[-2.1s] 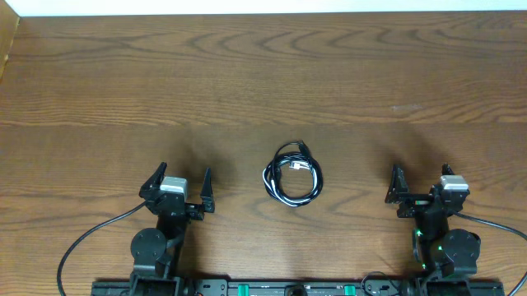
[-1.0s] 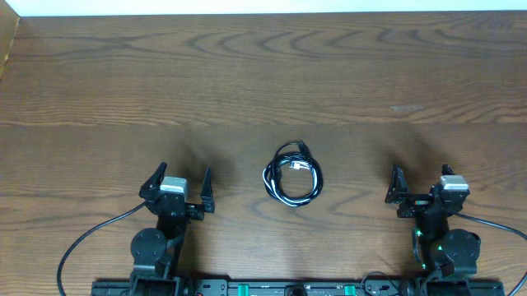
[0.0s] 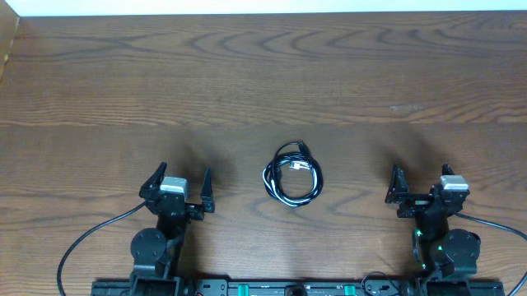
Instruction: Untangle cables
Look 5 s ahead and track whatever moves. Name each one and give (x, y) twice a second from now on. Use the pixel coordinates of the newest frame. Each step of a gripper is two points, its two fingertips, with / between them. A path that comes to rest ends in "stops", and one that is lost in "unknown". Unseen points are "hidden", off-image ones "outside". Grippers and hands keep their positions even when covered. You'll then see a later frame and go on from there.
white cable: (291, 178) (291, 178) (291, 178) (291, 178) (291, 178) (291, 178) (294, 177) (303, 176) (297, 186) (285, 195) (288, 166)
long black cable: (294, 174) (294, 174) (294, 174) (294, 174) (294, 174) (294, 174) (296, 174) (305, 172) (298, 183) (286, 195) (288, 168)
short black cable: (294, 172) (294, 172) (294, 172) (294, 172) (294, 172) (294, 172) (296, 171) (305, 170) (299, 181) (287, 196) (288, 168)
robot's left gripper: (167, 163)/(208, 170) (182, 165)/(220, 174) (193, 138)/(230, 149) (230, 182)/(259, 185) (244, 180)/(270, 185) (273, 195)/(296, 193) (272, 184)/(295, 181) (285, 180)/(286, 180) (302, 137)/(304, 138) (292, 125)/(295, 126) (291, 123)/(293, 124)
robot's right gripper: (397, 166)/(441, 167) (382, 167)/(421, 163) (368, 144)/(404, 139) (329, 165)/(359, 164) (328, 174)/(365, 166) (345, 164)/(385, 169) (342, 171)/(382, 175) (341, 172)/(381, 175) (342, 171)/(382, 175) (319, 185)/(349, 173) (290, 173)/(311, 149)

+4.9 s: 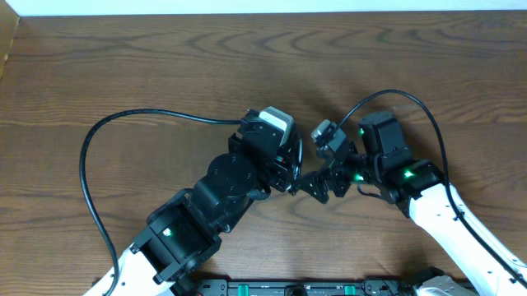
white cable: (288, 167) (287, 163) (285, 163) (305, 169) (269, 197) (227, 225) (226, 217) (235, 219) (230, 224) (225, 228) (223, 232)
long black cable: (288, 169) (287, 164) (285, 164) (312, 170) (293, 197) (275, 229) (284, 229) (283, 231) (280, 232) (277, 234) (275, 235)
short black cable: (288, 169) (287, 164) (285, 164) (321, 169) (316, 196) (286, 235) (276, 244) (276, 246) (273, 247) (268, 249) (265, 250)
robot's left gripper: (291, 123)/(293, 124) (290, 122)/(292, 124) (290, 124)/(292, 125) (219, 152)/(221, 152) (117, 177)/(119, 176) (53, 220)/(54, 218) (227, 100)/(229, 100) (233, 102)/(235, 102) (220, 107)/(221, 107) stops
robot's right gripper: (294, 181)/(315, 155) (270, 172)/(292, 158) (289, 156)/(289, 156) (393, 149)/(393, 149) (501, 172)/(501, 172) (521, 168)/(521, 168) (352, 146)/(363, 143) (285, 222)/(300, 187) (256, 243)/(262, 204) (239, 261)/(241, 222) (234, 250)/(234, 250)

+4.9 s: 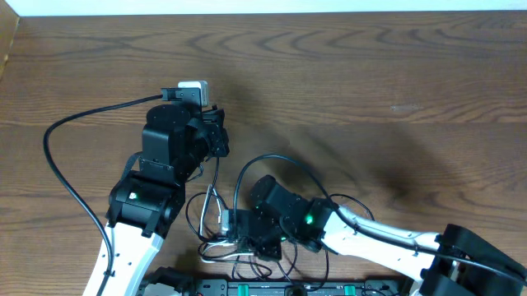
white cable: (222, 233) (228, 228) (228, 228) (227, 228) (226, 229) (243, 196) (325, 121) (329, 116) (343, 138) (305, 152) (291, 154)
long black cable: (275, 235) (275, 235) (275, 235) (275, 235) (274, 235) (292, 215) (339, 155) (333, 141) (326, 155) (332, 158) (336, 156)
short black cable: (265, 251) (265, 249) (265, 249) (265, 249) (265, 249) (280, 214) (340, 144) (349, 139) (354, 145) (345, 156) (330, 149)
robot's left gripper: (219, 110)/(221, 111) (219, 112)/(221, 112) (219, 113)/(221, 113) (219, 112)/(221, 113) (219, 112)/(221, 113) (219, 113)/(221, 113) (213, 112)/(215, 113) (136, 144)/(137, 143) (71, 182)/(72, 180) (167, 114)/(168, 114) (191, 148)/(206, 146)
robot's right gripper: (236, 251)/(236, 246) (246, 219)/(262, 190) (255, 252)/(272, 211) (250, 282)/(253, 240) (234, 272)/(234, 232) (249, 209)/(249, 209) (361, 99)/(361, 99) (385, 100)/(385, 100) (410, 103)/(410, 103) (314, 106)/(320, 102) (327, 140)/(365, 133)

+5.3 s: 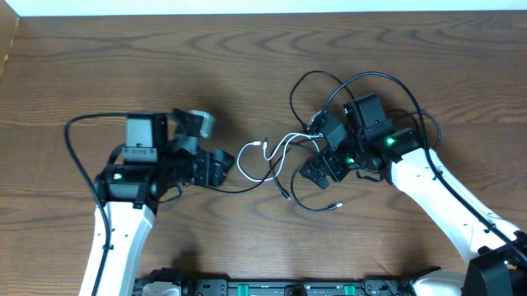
white cable: (288, 154) (290, 156) (291, 157) (291, 157) (290, 156) (303, 106) (317, 96) (317, 118) (309, 131) (304, 140) (304, 140)
long black cable: (338, 154) (335, 159) (333, 164) (333, 164) (333, 164) (322, 164) (319, 165) (322, 165) stops
robot's left gripper: (205, 151)/(233, 159) (208, 114)/(246, 127) (209, 121)/(246, 130) (214, 122)/(251, 132) stops
robot's right gripper: (302, 172)/(328, 149) (295, 162)/(314, 129) (291, 150)/(308, 120) (291, 152)/(306, 129) (298, 139)/(298, 139) (306, 76)/(306, 76) (345, 38)/(350, 34) (343, 38)/(376, 18) (357, 104)/(391, 95) (339, 128)/(361, 134) (334, 148)/(351, 157)

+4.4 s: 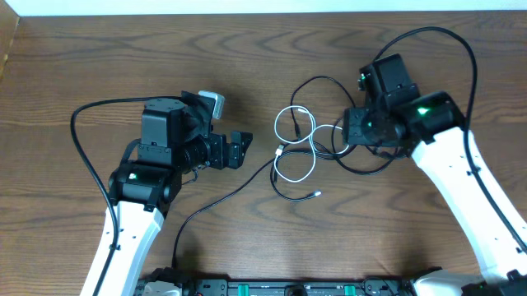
white cable: (304, 140) (304, 140) (304, 140) (304, 141) (303, 148) (316, 150) (355, 90) (405, 51) (455, 64) hidden (512, 150)
robot's right gripper: (345, 130)/(369, 132) (333, 145)/(351, 153) (341, 143)/(358, 152) (335, 134)/(347, 140) (336, 142)/(336, 142) (349, 124)/(349, 124) (390, 14)/(390, 14) outside outside outside outside

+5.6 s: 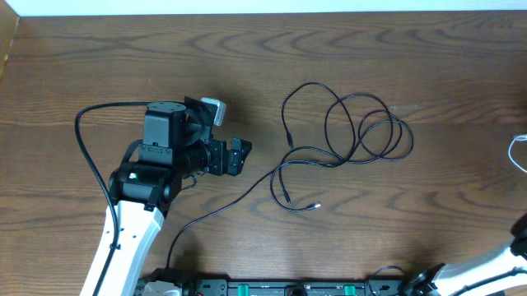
white cable: (521, 151) (511, 140) (519, 122) (520, 120) (520, 122) (520, 119) (520, 115) (522, 130) (525, 146) stops
robot's left gripper: (213, 134)/(250, 145) (213, 143)/(249, 153) (213, 140)/(249, 150) (213, 136)/(250, 147) (213, 136)/(250, 147) (231, 145)/(266, 161) (231, 144)/(266, 161) (231, 144)/(266, 161) (232, 143)/(266, 159) (231, 135)/(267, 152) (209, 133)/(249, 140)
robot's right gripper: outside (496, 117)/(521, 153) outside (506, 105)/(507, 106) (510, 110)/(510, 110) (508, 110)/(508, 110) outside outside outside (488, 86)/(521, 115) (364, 121)/(402, 129)

